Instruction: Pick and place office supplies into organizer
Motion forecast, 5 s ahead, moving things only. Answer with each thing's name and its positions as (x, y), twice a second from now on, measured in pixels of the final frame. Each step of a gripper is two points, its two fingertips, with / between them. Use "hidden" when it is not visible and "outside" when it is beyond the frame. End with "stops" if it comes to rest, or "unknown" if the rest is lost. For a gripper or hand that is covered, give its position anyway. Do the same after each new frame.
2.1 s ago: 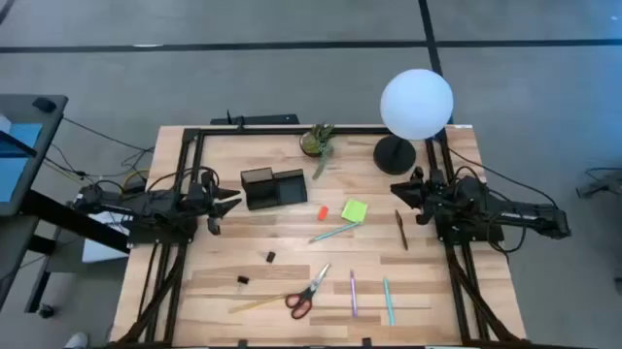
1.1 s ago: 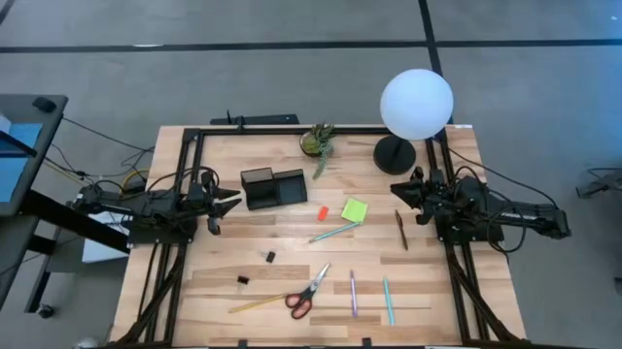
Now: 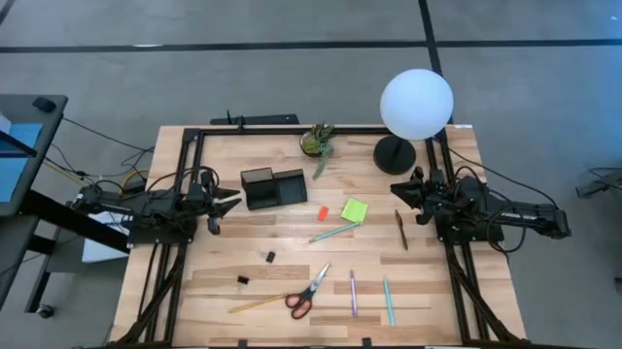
robot's left gripper: (241, 193)/(242, 200) (234, 183)/(234, 188) (233, 175)/(234, 178) (232, 174)/(234, 177) (232, 174)/(234, 177) (233, 175)/(235, 178) stops
robot's right gripper: (390, 190)/(389, 187) (390, 189)/(389, 187) (394, 175)/(393, 174) (389, 181)/(388, 182) (412, 167)/(411, 167) (380, 234)/(380, 233) (405, 263)/(406, 262) (401, 253)/(406, 249) (406, 241)/(411, 238) (405, 233)/(411, 232) (407, 245)/(412, 244)

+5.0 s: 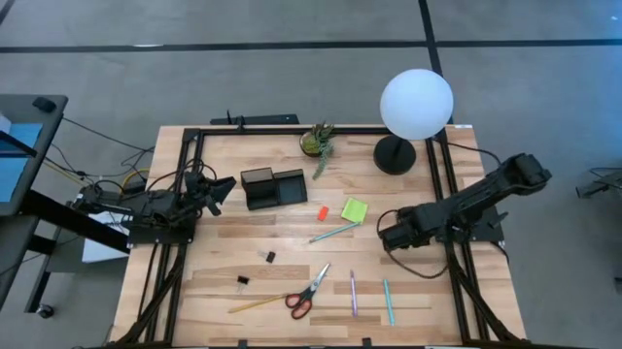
brown pen: hidden hidden hidden hidden hidden hidden hidden (306, 166) (280, 179) (246, 200) (241, 202)
robot's left gripper: (235, 179)/(237, 182) (235, 178)/(237, 181) (235, 178)/(237, 181) (235, 178)/(237, 181) (235, 178)/(237, 181) (235, 178)/(237, 181) (235, 178)/(237, 181) (235, 178)/(236, 180) (224, 175)/(221, 178) (236, 188)/(234, 191) (235, 185)/(230, 190)
robot's right gripper: (407, 245)/(412, 244) (404, 249)/(410, 248) (403, 247)/(409, 247) (402, 241)/(408, 242) (402, 240)/(405, 241) (393, 237)/(395, 237) (322, 224)/(323, 224) (303, 171)/(303, 172) (272, 206)/(272, 206) (245, 219)/(245, 219) (245, 221)/(246, 221)

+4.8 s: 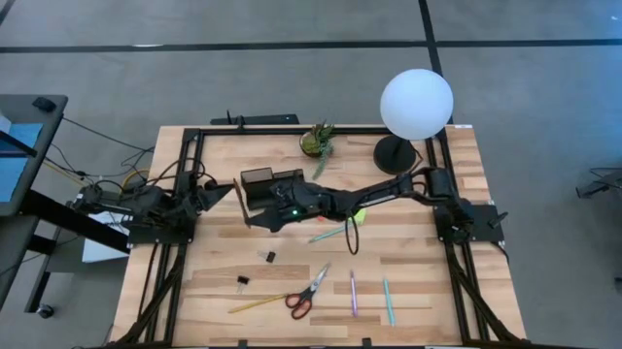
brown pen: (241, 203) (241, 201) (242, 198) (242, 197) (242, 197) (241, 195) (231, 179) (232, 173) (241, 176) (250, 178) (257, 180)
robot's left gripper: (234, 185)/(230, 189) (237, 186)/(233, 190) (240, 183)/(237, 186) (249, 187)/(247, 190) (253, 188)/(252, 191) (252, 188)/(252, 188) (244, 175)/(244, 176) (244, 164)/(244, 164) (251, 160)/(252, 161) (253, 165)/(254, 166) (256, 162)/(260, 166)
robot's right gripper: (245, 222)/(246, 221) (245, 219)/(245, 218) (245, 216)/(245, 215) (245, 215)/(246, 215) (245, 215)/(246, 215) (246, 214)/(247, 214) (250, 210)/(251, 209) (264, 228)/(266, 226) (265, 230)/(266, 228) (265, 233)/(267, 231) (265, 236)/(267, 234)

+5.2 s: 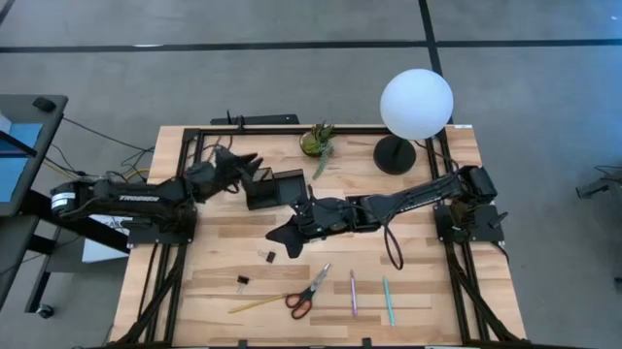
teal mechanical pencil: (335, 232) (335, 232) (335, 232) (335, 232) (335, 232) (335, 232) (335, 232) (335, 231) (330, 228) (319, 220) (306, 210)
robot's left gripper: (258, 151)/(263, 155) (227, 143)/(231, 151) (268, 199)/(269, 208) (303, 242)/(304, 251) (313, 236)/(313, 244) (309, 233)/(310, 241) (308, 235)/(310, 243) (309, 233)/(311, 240) (310, 240)/(310, 241) (294, 219)/(294, 219) (289, 198)/(289, 198)
robot's right gripper: (266, 237)/(268, 235) (317, 239)/(319, 236) (334, 258)/(336, 255) (325, 240)/(327, 237) (318, 223)/(320, 221) (318, 207)/(321, 204) (318, 208)/(320, 205) (318, 208)/(320, 206) (318, 209)/(320, 206) (322, 221)/(324, 218) (325, 229)/(327, 225)

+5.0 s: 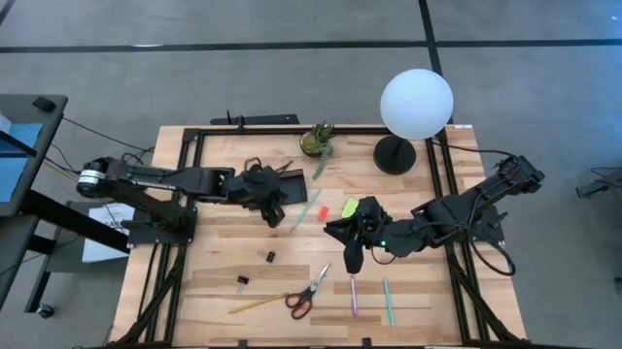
teal mechanical pencil: (306, 210) (307, 208) (309, 212) (311, 215) (313, 218) (312, 223) (311, 227) (309, 231) stops
orange eraser: (323, 213) (323, 213) (323, 214) (324, 215) (325, 217) (325, 220) (326, 223) stops
robot's left gripper: (289, 198)/(289, 198) (286, 220)/(293, 230) (291, 225)/(292, 227) (294, 227)/(294, 227) (295, 229)/(295, 229) (293, 236)/(293, 236) (289, 238)/(290, 240) (292, 237)/(297, 245) (291, 239)/(296, 245) (290, 245)/(295, 251) (290, 243)/(293, 246)
robot's right gripper: (325, 229)/(327, 225) (336, 214)/(338, 210) (336, 209)/(338, 205) (351, 227)/(352, 223) (347, 227)/(347, 224) (324, 218)/(324, 215) (313, 214)/(313, 213) (330, 221)/(329, 217) (336, 210)/(335, 207) (333, 209)/(332, 205) (331, 208)/(330, 205)

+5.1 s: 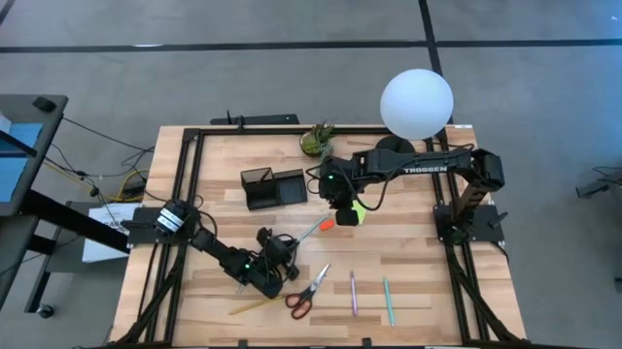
teal mechanical pencil: (306, 235) (302, 233) (286, 216) (269, 193) hidden hidden (264, 178) (262, 180) hidden hidden hidden
black mesh desk organizer: (274, 189) (274, 189) (274, 189) (274, 189) (274, 189) (274, 189) (274, 189) (276, 189) (284, 186) (290, 185) (291, 184)
robot's left gripper: (291, 243)/(292, 244) (287, 247)/(287, 248) (277, 221)/(277, 221) (233, 195)/(233, 195) (239, 178)/(239, 178) (241, 175)/(241, 175) (226, 187)/(226, 187) (214, 189)/(214, 189) (233, 181)/(233, 181) (258, 158)/(258, 158) (261, 160)/(261, 160)
robot's right gripper: (331, 208)/(330, 205) (328, 207)/(328, 205) (328, 215)/(328, 214) (330, 226)/(330, 225) (328, 223)/(328, 222) (330, 222)/(330, 222) (338, 223)/(338, 223) (335, 220)/(335, 220) stops

